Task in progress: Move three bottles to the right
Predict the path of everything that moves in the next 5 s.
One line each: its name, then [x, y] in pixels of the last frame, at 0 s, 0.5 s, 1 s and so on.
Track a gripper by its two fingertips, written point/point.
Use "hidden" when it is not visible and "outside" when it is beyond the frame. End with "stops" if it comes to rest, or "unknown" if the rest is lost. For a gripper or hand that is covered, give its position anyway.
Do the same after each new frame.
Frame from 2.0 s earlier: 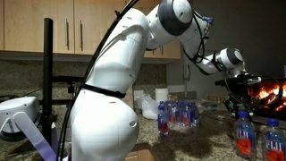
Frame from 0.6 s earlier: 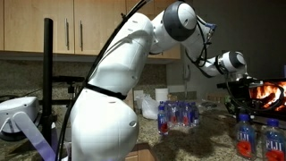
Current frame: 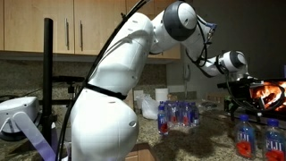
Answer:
gripper: [258, 122]/[235, 121] [254, 114]/[232, 114] [231, 101]/[213, 102] [200, 100]/[186, 101] [184, 97]/[172, 99] [179, 99]/[166, 101] [180, 101]/[167, 102] [182, 100]/[169, 102] [179, 101]/[166, 103] [170, 102]/[158, 104] [167, 107]/[156, 108]

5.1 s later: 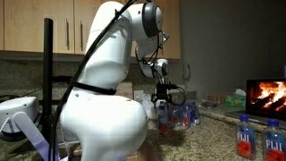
Fiji water bottle: [163, 121] [163, 121] [163, 121] [162, 121] [162, 121] [158, 120] [154, 120] [159, 116] [176, 112] [180, 113] [186, 112]
gripper: [167, 108]/[156, 108] [167, 106]/[155, 106] [167, 107]/[155, 107] [165, 110]/[158, 110] [164, 110]/[159, 110] [161, 110]/[157, 109] [155, 109]/[150, 108] [159, 106]/[155, 105] [178, 99]/[173, 98] [181, 99]/[176, 99] [187, 99]/[182, 99]

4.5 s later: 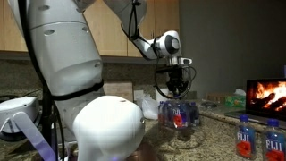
Fiji water bottle: [180, 113] [186, 112] [192, 113] [193, 116] [203, 121] [206, 124] [212, 125] [218, 127] [220, 129] stops
gripper: [181, 99]/[176, 99] [187, 99]/[182, 98] [194, 98]/[189, 97] [194, 101]/[189, 100] [206, 107]/[200, 106] [210, 111]/[204, 109] [214, 111]/[207, 110] [221, 109]/[215, 108] [223, 114]/[217, 113] stops

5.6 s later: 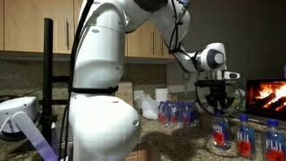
gripper: [223, 116]/[217, 114] [224, 116]/[218, 114] [225, 117]/[218, 116] [224, 117]/[218, 116] [223, 118]/[217, 116] [224, 117]/[218, 116] [224, 117]/[218, 116] [224, 117]/[218, 116] [229, 114]/[215, 112] [230, 105]/[213, 103] [214, 85]/[199, 85]

